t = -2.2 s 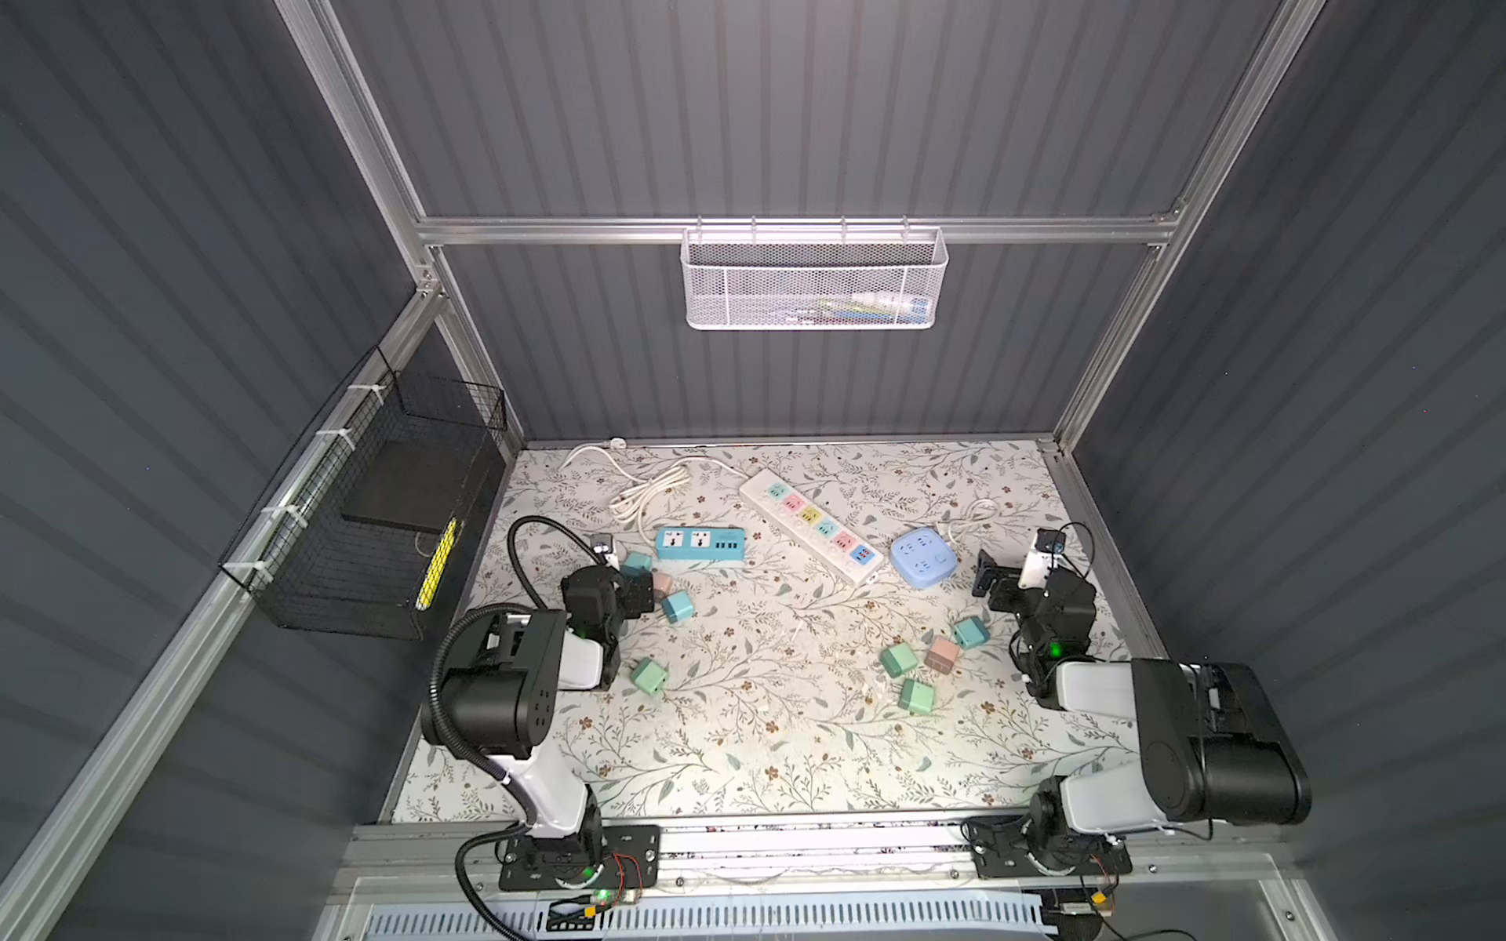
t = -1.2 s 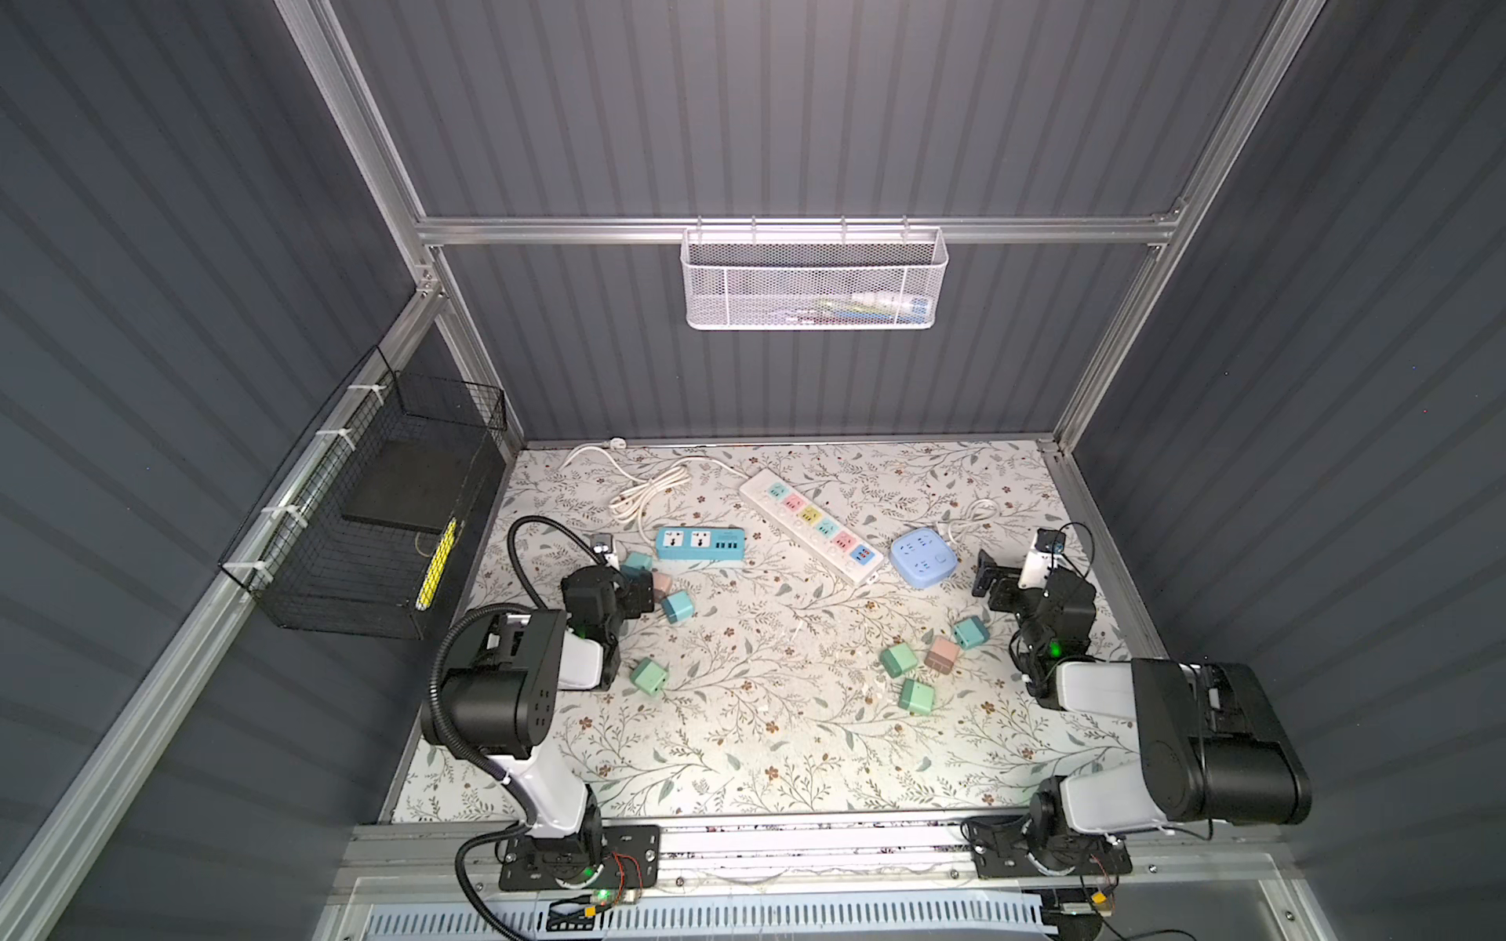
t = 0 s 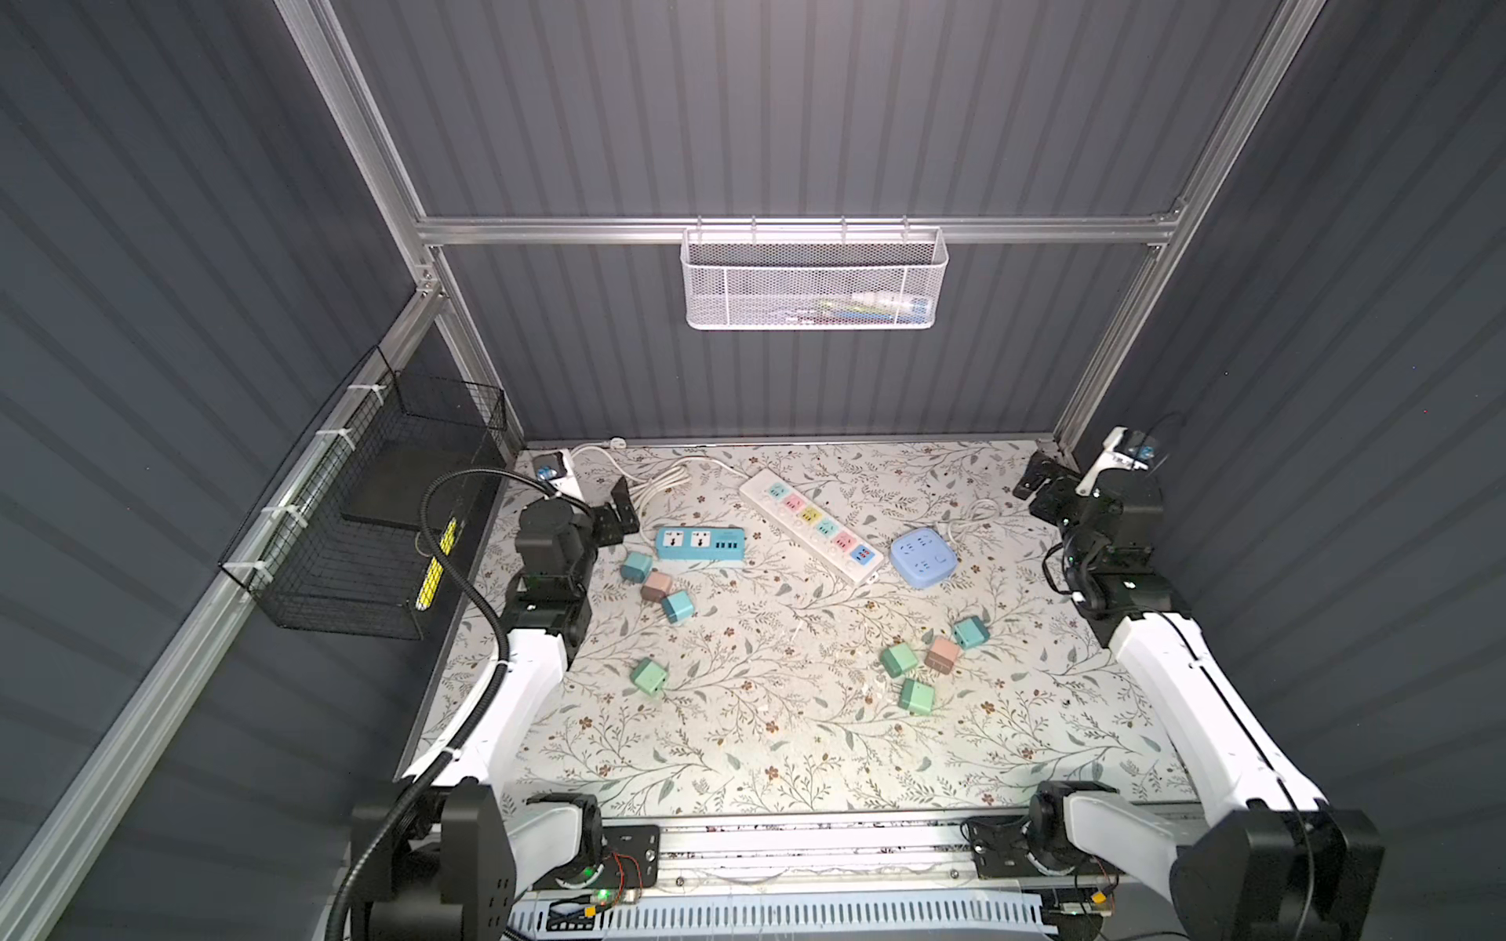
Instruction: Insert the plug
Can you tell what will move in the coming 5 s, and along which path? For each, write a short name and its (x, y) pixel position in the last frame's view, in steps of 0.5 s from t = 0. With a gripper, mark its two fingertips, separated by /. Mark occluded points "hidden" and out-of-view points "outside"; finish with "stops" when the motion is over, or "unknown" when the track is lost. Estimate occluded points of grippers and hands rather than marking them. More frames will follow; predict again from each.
blue power strip: (701, 543) (701, 543) (701, 543) (701, 543) (701, 543) (701, 543) (701, 545) (704, 558) (722, 586) hidden (727, 593)
left gripper: (586, 485)/(624, 480) (626, 496)/(652, 506) (654, 492)/(682, 503) (704, 485)/(730, 508) (711, 516)/(704, 551) (720, 526)/(709, 563) (720, 534)/(710, 568) (726, 550)/(713, 582) (763, 595)/(731, 624) (758, 608)/(744, 627) (729, 590)/(756, 601)
right gripper: (1017, 492)/(1038, 456) (993, 555)/(1017, 522) (906, 562)/(915, 525) (871, 574)/(873, 534) (894, 586)/(897, 546) (896, 588)/(899, 546) (894, 590)/(897, 549) (892, 590)/(897, 550) (894, 588)/(899, 548) (893, 595)/(899, 556) (892, 612)/(899, 576)

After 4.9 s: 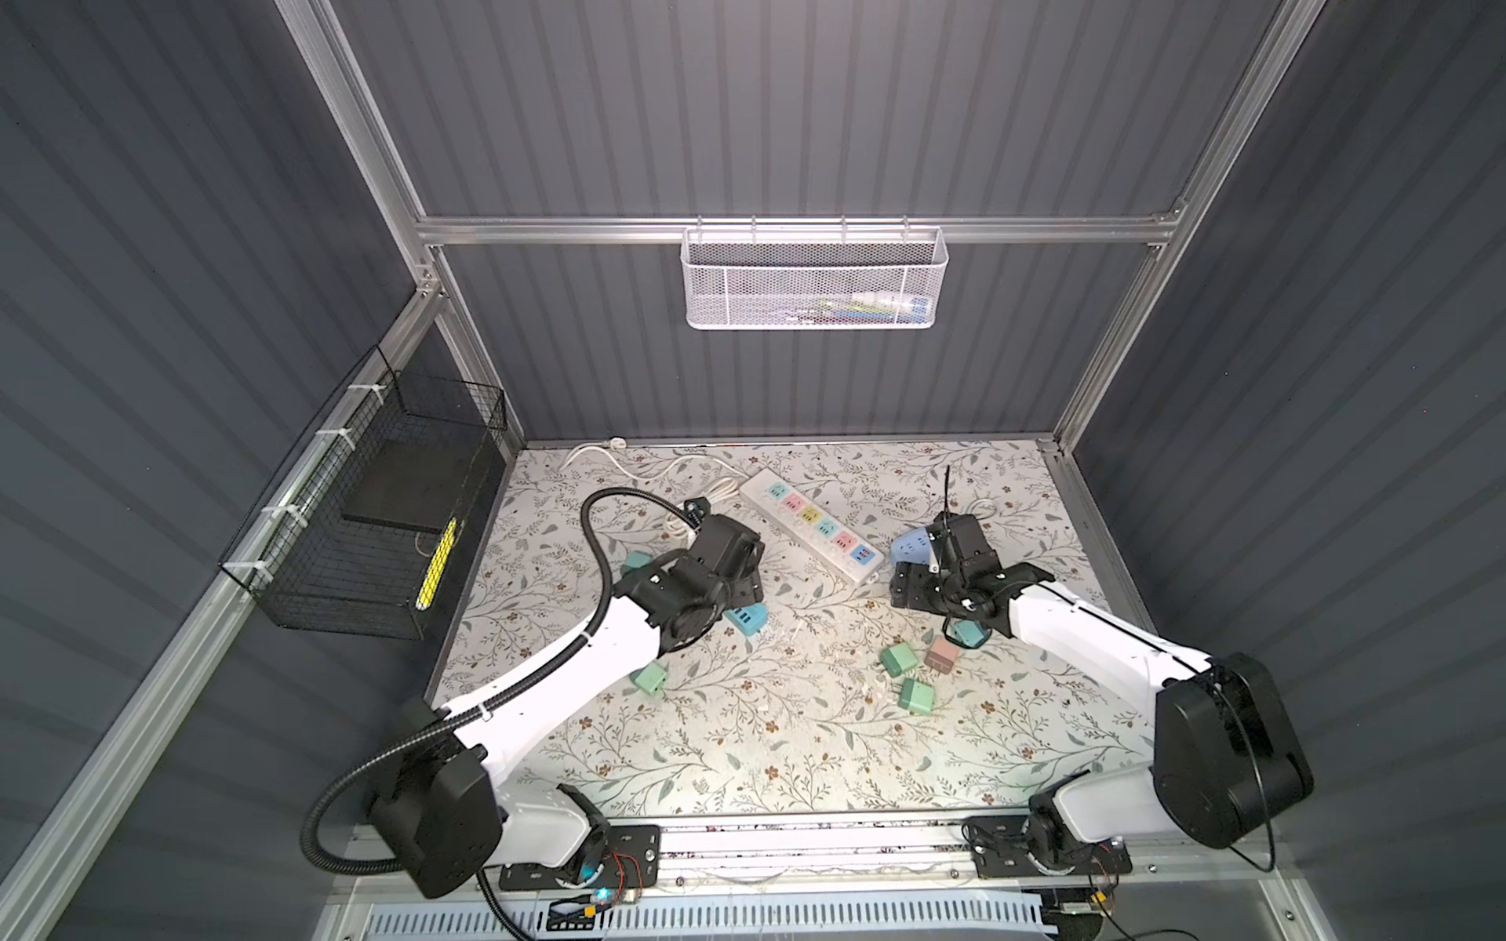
green cube plug: (897, 661) (897, 661) (878, 661) (854, 661) (850, 661) hidden hidden hidden hidden (842, 628) (844, 624)
left gripper: (730, 588)/(758, 598) (726, 596)/(750, 613) (737, 595)/(754, 620) (764, 589)/(765, 627) (847, 635)/(825, 670) (884, 667)/(856, 694) (880, 667)/(851, 693) (872, 662)/(846, 688) (848, 650)/(834, 679) (837, 628)/(849, 648) (835, 620)/(854, 638)
right gripper: (892, 605)/(899, 567) (892, 644)/(901, 610) (874, 647)/(883, 612) (865, 627)/(875, 592) (922, 625)/(931, 590) (937, 628)/(946, 595) (934, 630)/(944, 597) (930, 625)/(942, 595) (914, 622)/(925, 594) (860, 629)/(866, 601) (846, 629)/(852, 600)

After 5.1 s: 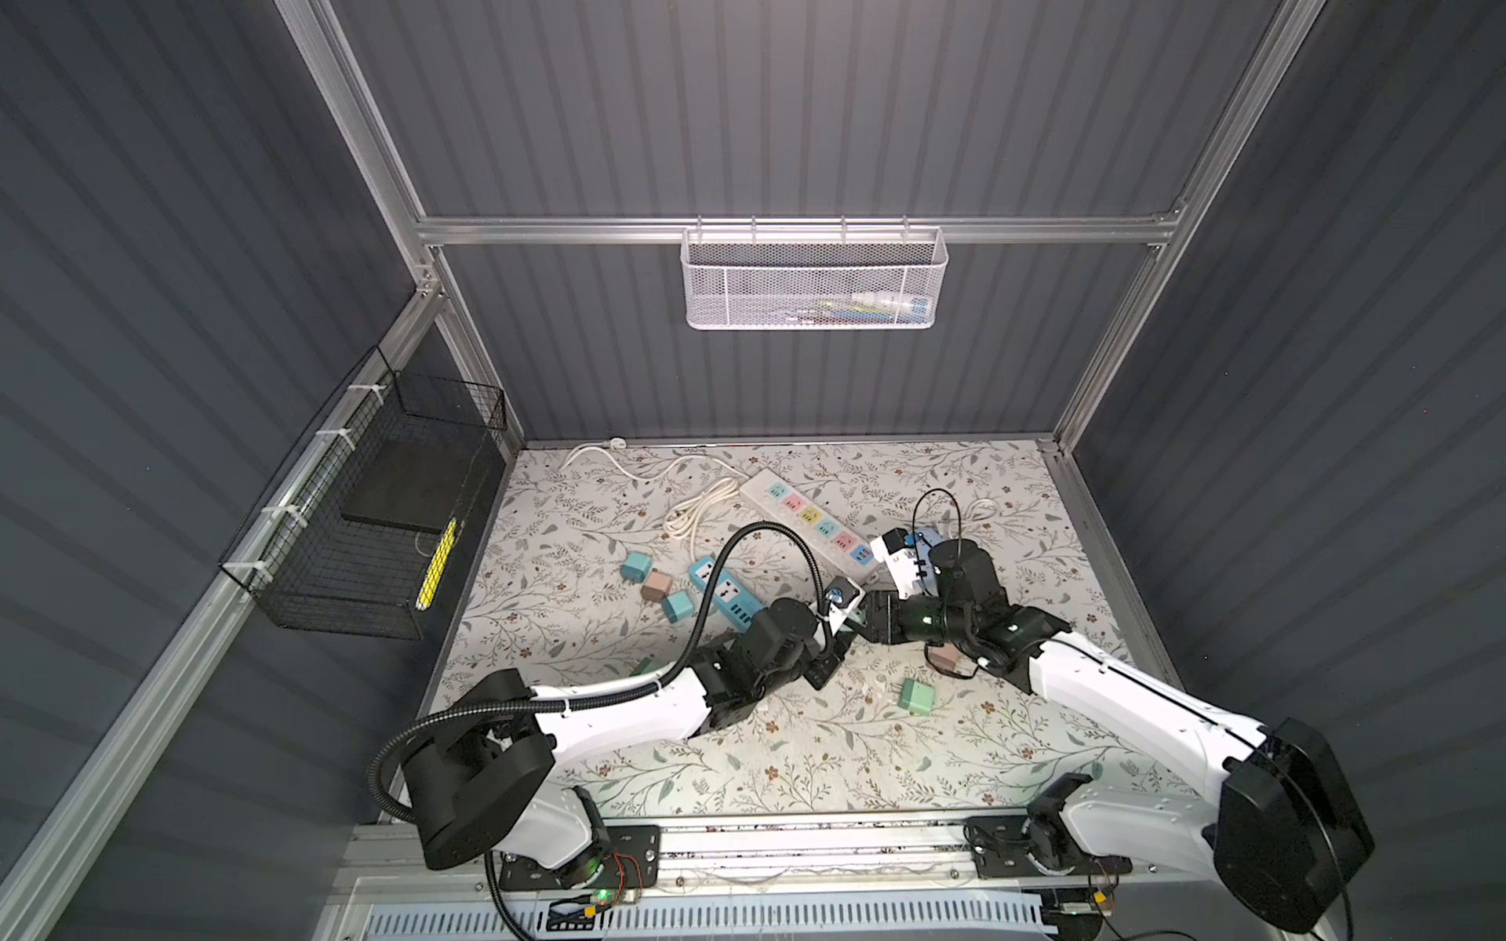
blue power strip: (727, 593) (727, 593) (727, 593) (727, 593) (735, 603) (754, 624) (784, 646) stops
green cube plug: (845, 623) (850, 614) (880, 595) (887, 600) (891, 602) (892, 603) (885, 606) (833, 604) (785, 601) (772, 601) (771, 606)
left gripper: (835, 619)/(854, 638) (826, 607)/(856, 640) (741, 569)/(769, 588) (753, 581)/(729, 612) (766, 602)/(721, 635) (785, 633)/(739, 663) (802, 653)/(771, 682) (753, 608)/(776, 637) (711, 611)/(730, 639) stops
right gripper: (845, 628)/(852, 600) (842, 623)/(852, 600) (880, 609)/(880, 581) (887, 614)/(885, 586) (891, 616)/(888, 588) (892, 618)/(890, 589) (885, 620)/(884, 592) (828, 617)/(835, 590) (777, 613)/(792, 590) (765, 613)/(779, 590) (764, 618)/(778, 594)

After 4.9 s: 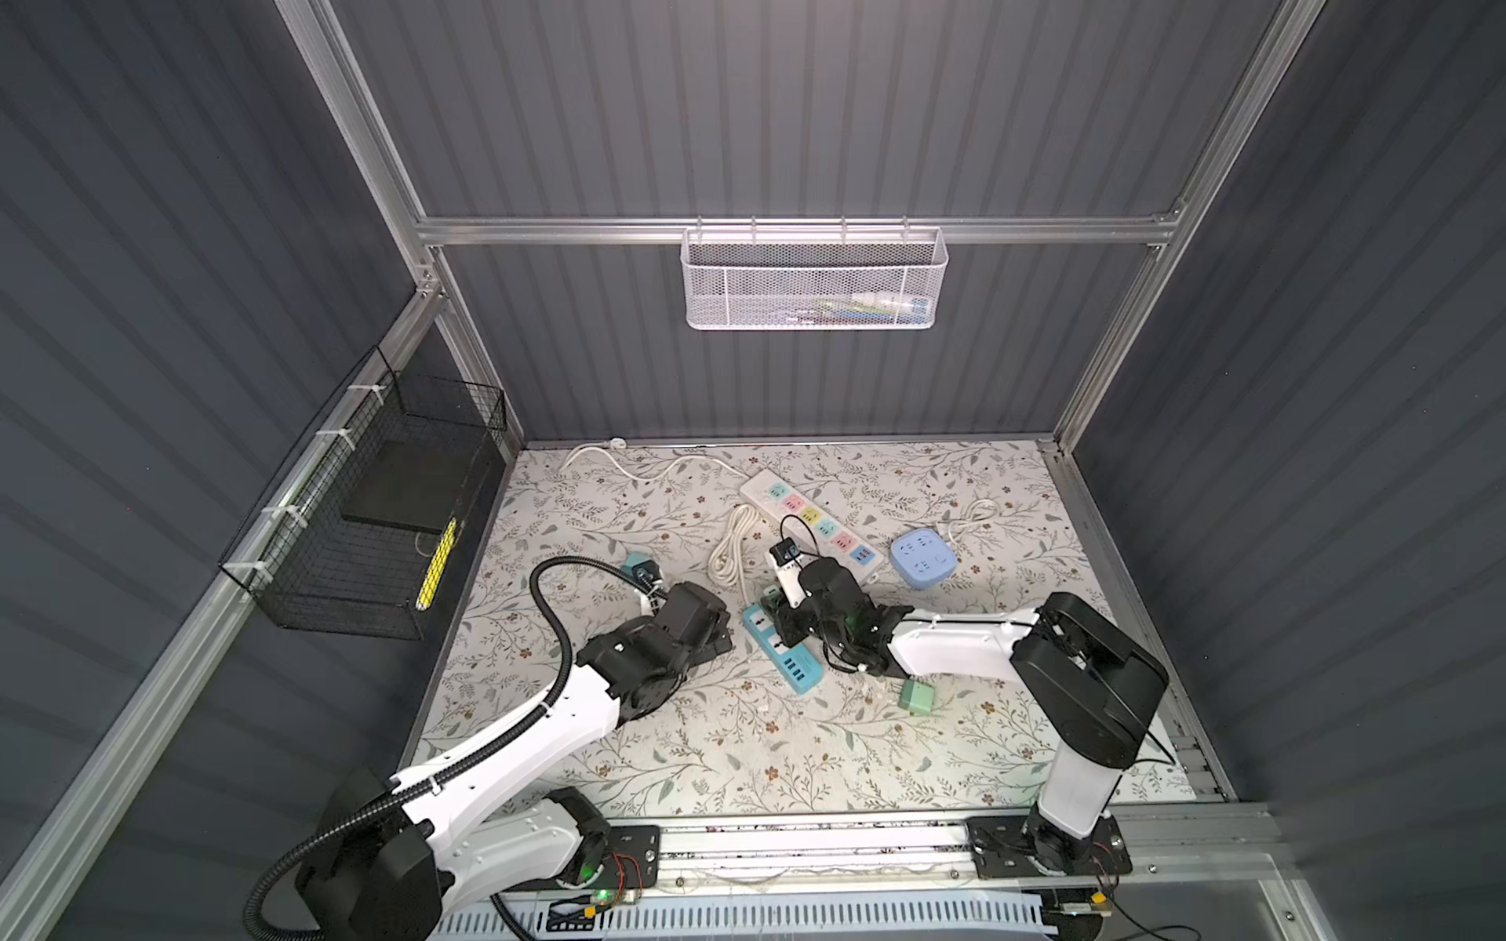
left gripper: (711, 616)/(730, 645) (713, 612)/(732, 642) (713, 609)/(732, 640) (707, 606)/(728, 637) (687, 605)/(713, 633) (666, 595)/(704, 621) (668, 595)/(706, 621) (668, 595)/(706, 623) (686, 599)/(716, 627) (733, 592)/(748, 628) (744, 593)/(754, 632)
right gripper: (765, 616)/(779, 593) (762, 623)/(776, 600) (753, 622)/(767, 600) (745, 622)/(760, 601) (741, 626)/(758, 605) (741, 616)/(758, 593) (758, 619)/(767, 590) (777, 607)/(772, 574) (867, 629)/(866, 592) (904, 667)/(913, 631) (903, 687)/(918, 656)

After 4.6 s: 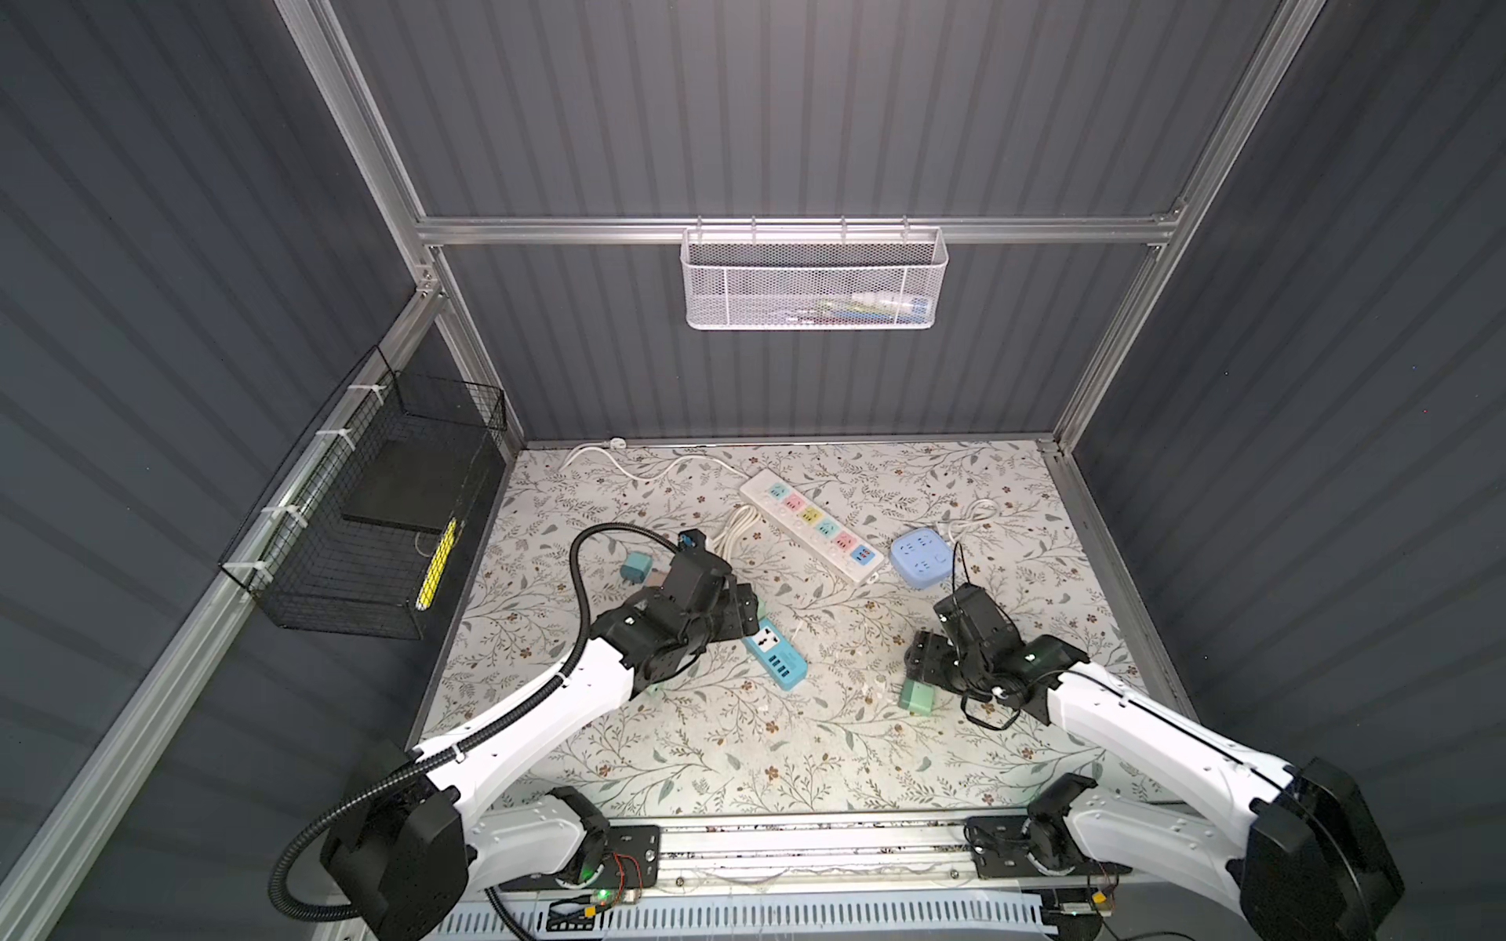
green cube plug: (918, 696) hidden hidden hidden (856, 701) (855, 700) (852, 696) (852, 696) hidden hidden hidden
left gripper: (744, 590)/(755, 628) (744, 594)/(754, 633) (744, 594)/(752, 634) (744, 590)/(751, 630) (739, 581)/(748, 621) (797, 598)/(784, 640) (830, 624)/(810, 665) (859, 673)/(838, 708) (885, 703)/(866, 734) (883, 702)/(863, 732) (862, 685)/(852, 712)
right gripper: (908, 675)/(920, 640) (902, 691)/(917, 660) (882, 705)/(893, 674) (847, 720)/(845, 682) (856, 720)/(852, 680) (886, 741)/(882, 701) (882, 718)/(881, 678) (913, 673)/(920, 635) (934, 670)/(948, 635) (939, 673)/(950, 636) (925, 664)/(931, 636)

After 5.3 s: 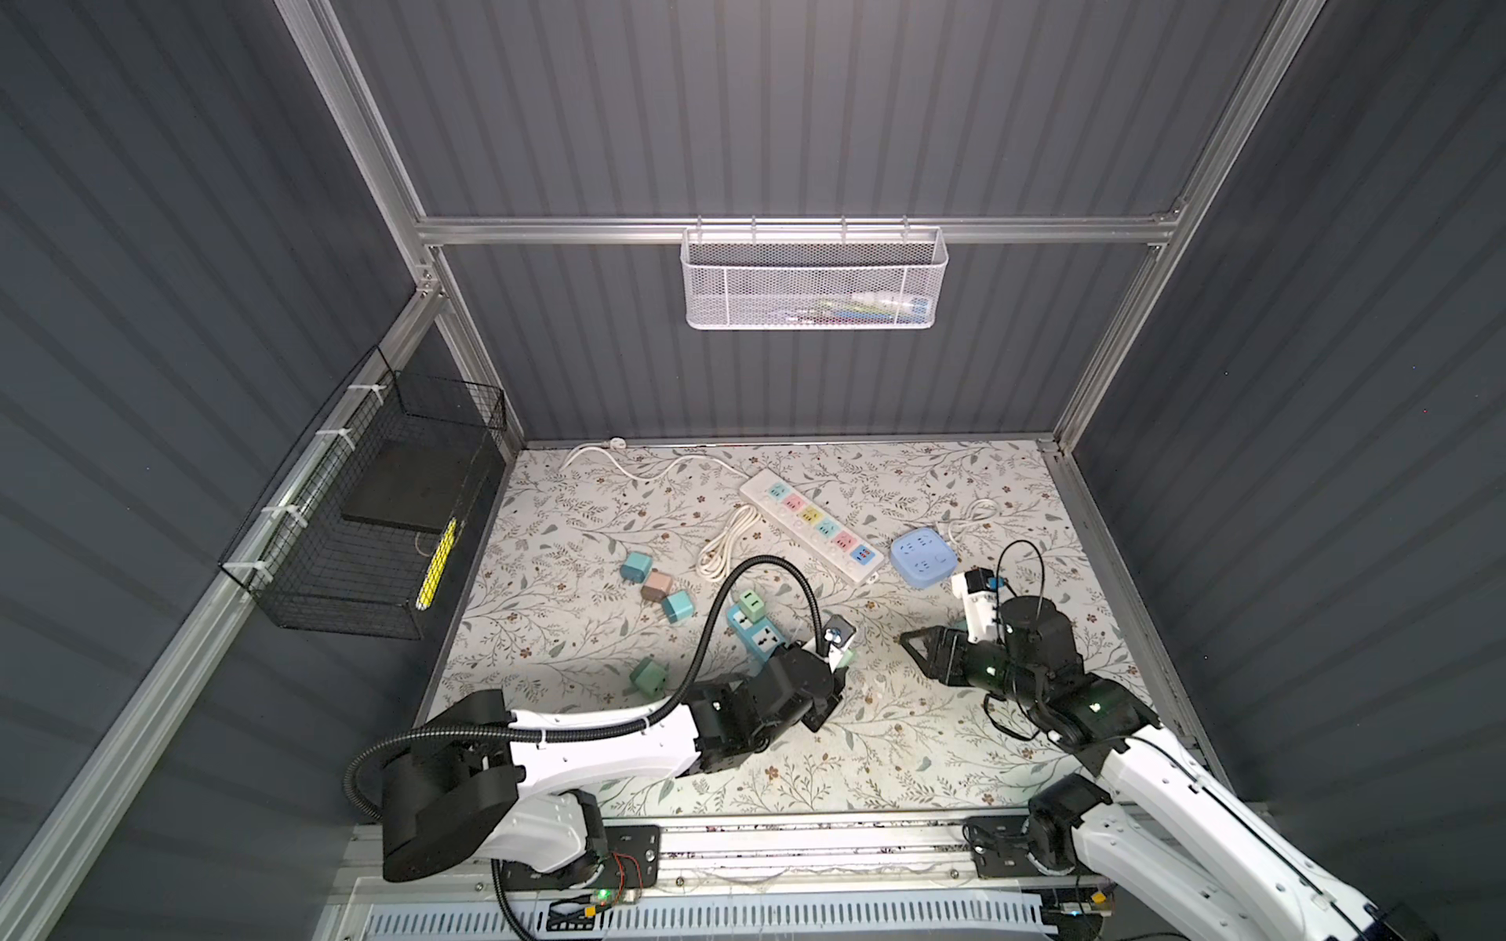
green cube plug: hidden (840, 654) (840, 652) (825, 642) (791, 623) (772, 621) (769, 621) (755, 623) stops
left gripper: (835, 661)/(842, 682) (833, 645)/(850, 663) (831, 642)/(847, 663) (770, 634)/(818, 662) (640, 630)/(701, 621) (640, 638)/(701, 633) (645, 635)/(708, 630) (650, 628)/(713, 623) (638, 624)/(701, 618) (641, 605)/(705, 598) (644, 598)/(708, 591)
right gripper: (904, 652)/(906, 633) (854, 647)/(856, 621) (839, 656)/(848, 632) (821, 650)/(830, 626) (787, 635)/(795, 610) (767, 635)/(781, 612) (765, 633)/(779, 612) (748, 635)/(765, 614) (740, 645)/(755, 622) (758, 632)/(760, 601) (770, 641)/(768, 608)

